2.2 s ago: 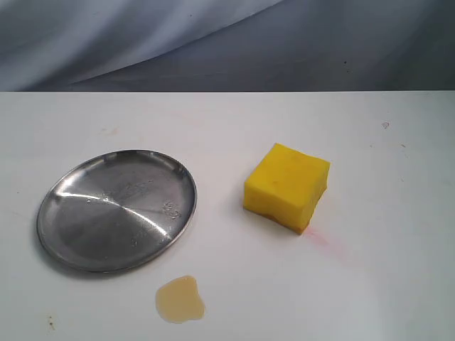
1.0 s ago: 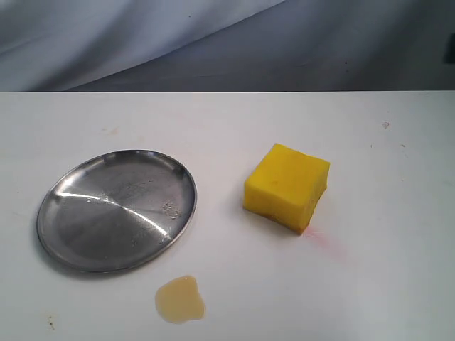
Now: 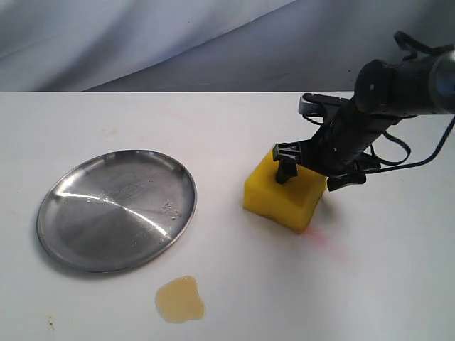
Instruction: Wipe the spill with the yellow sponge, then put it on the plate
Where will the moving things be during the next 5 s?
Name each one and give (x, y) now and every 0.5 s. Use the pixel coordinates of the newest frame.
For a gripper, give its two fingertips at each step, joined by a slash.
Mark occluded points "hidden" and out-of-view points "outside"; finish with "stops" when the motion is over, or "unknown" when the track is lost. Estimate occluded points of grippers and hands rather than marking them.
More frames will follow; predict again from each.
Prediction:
yellow sponge: (287, 187) (239, 230) (192, 274) (144, 318) (162, 315) (219, 267) (231, 261) (235, 262) (286, 223) (280, 230) (184, 306)
robot's right gripper: (280, 180)/(327, 185) (290, 173)/(309, 175) (238, 225)/(253, 218) (135, 322)/(151, 310) (149, 330)/(162, 319) (232, 249)/(241, 243) (234, 249)/(242, 243) (176, 316)/(183, 306) (286, 219)/(293, 215) (280, 219)/(287, 215) (179, 317)/(186, 307)

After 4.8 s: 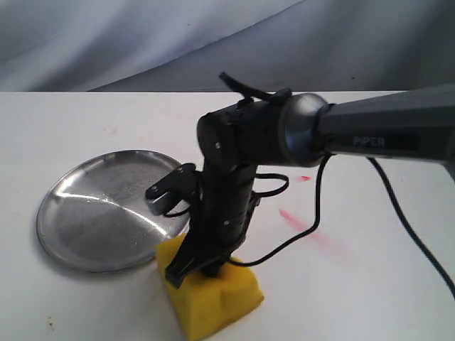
yellow sponge: (208, 283) (148, 340) (230, 264) (298, 218) (249, 262) (157, 287) (123, 196) (126, 171) (122, 202) (117, 216) (117, 216)
robot's right gripper: (208, 275)/(214, 268) outside (225, 264)/(231, 258) (323, 211)/(330, 209) (234, 257)/(241, 253) (136, 270)/(145, 262) (100, 141)/(110, 138) (131, 168)/(139, 167) (124, 190)/(165, 182) (129, 154)/(151, 151) (212, 171)/(212, 171)

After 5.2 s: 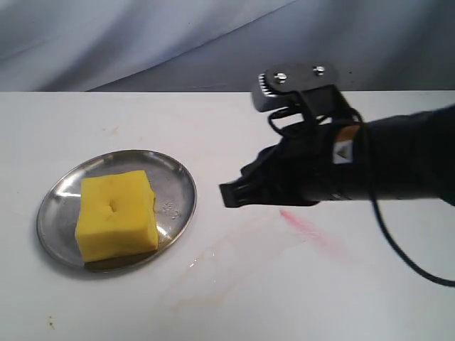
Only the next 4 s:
robot's right gripper: (245, 173)/(245, 173) (420, 193)/(420, 193) outside outside outside stops

